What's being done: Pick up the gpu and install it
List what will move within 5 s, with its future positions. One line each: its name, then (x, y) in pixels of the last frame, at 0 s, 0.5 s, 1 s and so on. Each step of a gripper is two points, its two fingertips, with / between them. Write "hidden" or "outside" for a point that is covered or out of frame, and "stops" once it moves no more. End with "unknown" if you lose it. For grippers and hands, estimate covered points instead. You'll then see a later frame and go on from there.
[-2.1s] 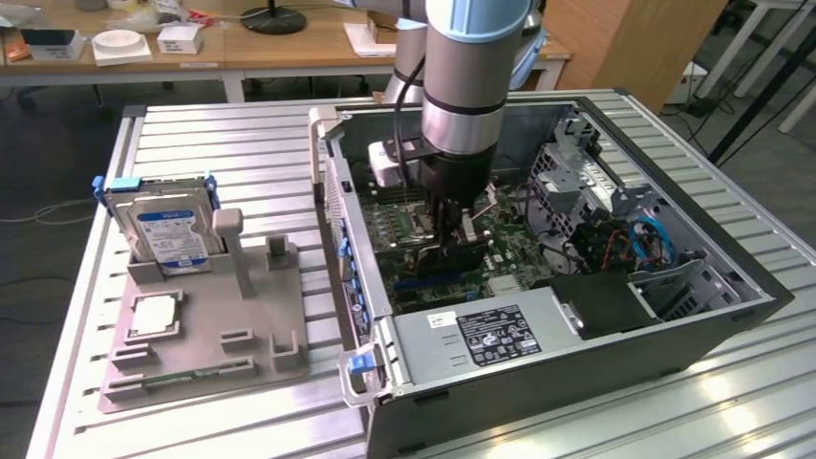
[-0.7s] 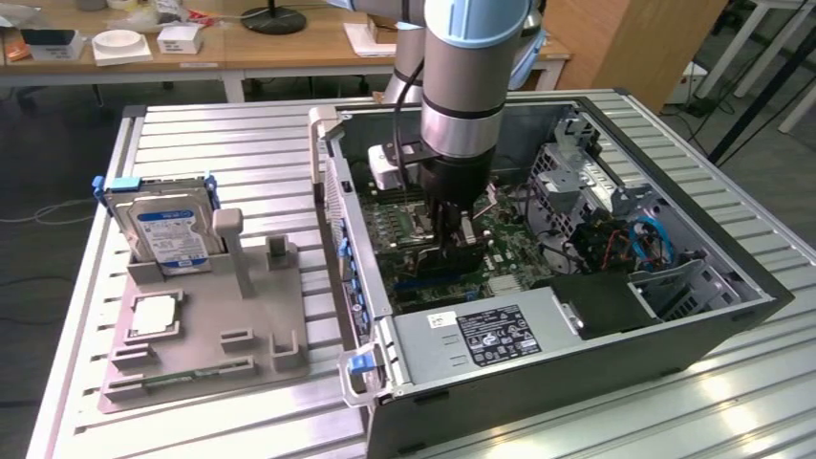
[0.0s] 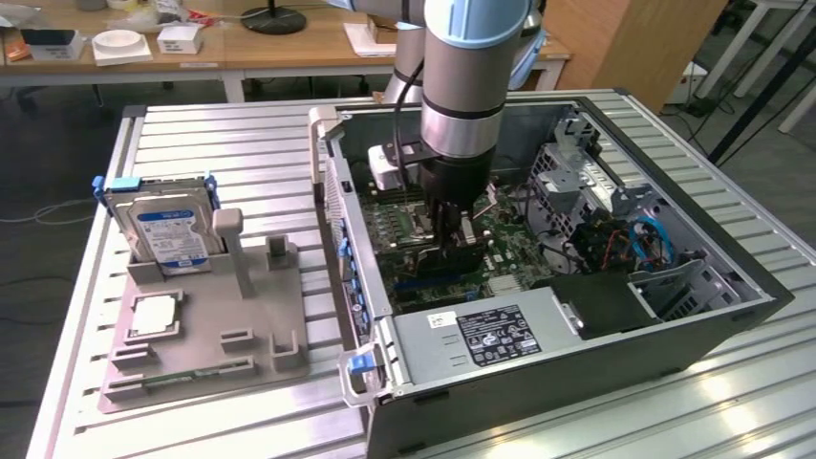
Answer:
gripper: (441, 253)/(445, 263) (440, 253)/(445, 263) (440, 254)/(445, 263) (440, 254)/(445, 263) (440, 254)/(445, 263) (440, 253)/(445, 263) (438, 249)/(447, 267) (436, 242)/(450, 272) (437, 238)/(451, 269) (439, 228)/(454, 259) (439, 221)/(454, 252)

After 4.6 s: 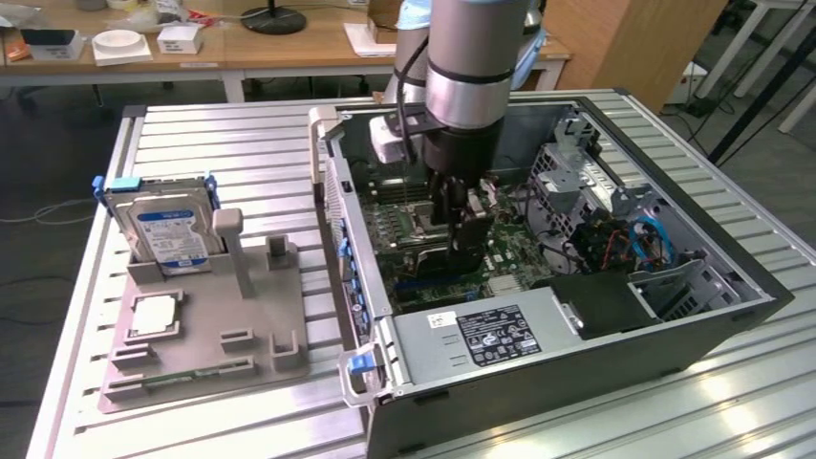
gripper: (439, 226)/(454, 257) (439, 222)/(454, 252) (441, 228)/(451, 248) (444, 235)/(448, 242) (446, 238)/(446, 238) (446, 238)/(446, 238) (446, 238)/(446, 238) (446, 238)/(446, 238) (441, 239)/(441, 240) (440, 244)/(440, 244) (439, 246)/(439, 247)

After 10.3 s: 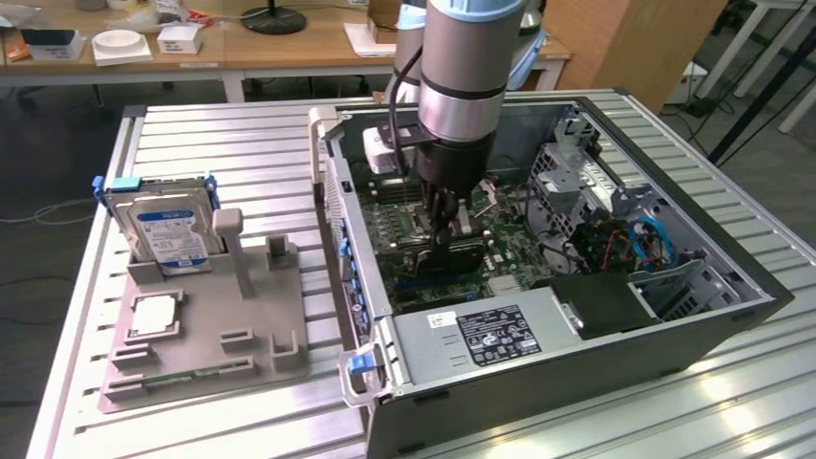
gripper: (438, 249)/(438, 249) (438, 250)/(438, 250) (438, 251)/(438, 251) (438, 251)/(438, 251) (438, 251)/(438, 252) (437, 252)/(437, 252) (437, 249)/(437, 249) (433, 244)/(433, 245) (420, 245)/(420, 245) (404, 247)/(404, 247) (390, 248)/(390, 249)

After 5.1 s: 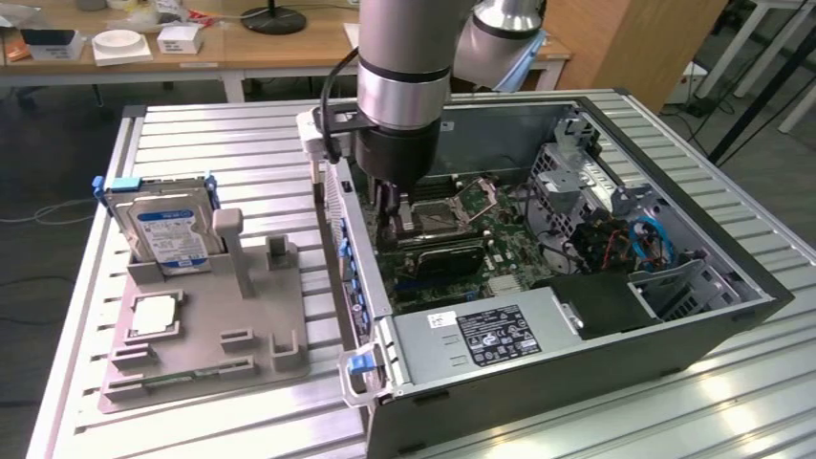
gripper: (388, 248)/(388, 249) (386, 248)/(386, 248) (386, 242)/(386, 242) (383, 237)/(383, 238) (381, 236)/(381, 237) (379, 234)/(379, 235) stops

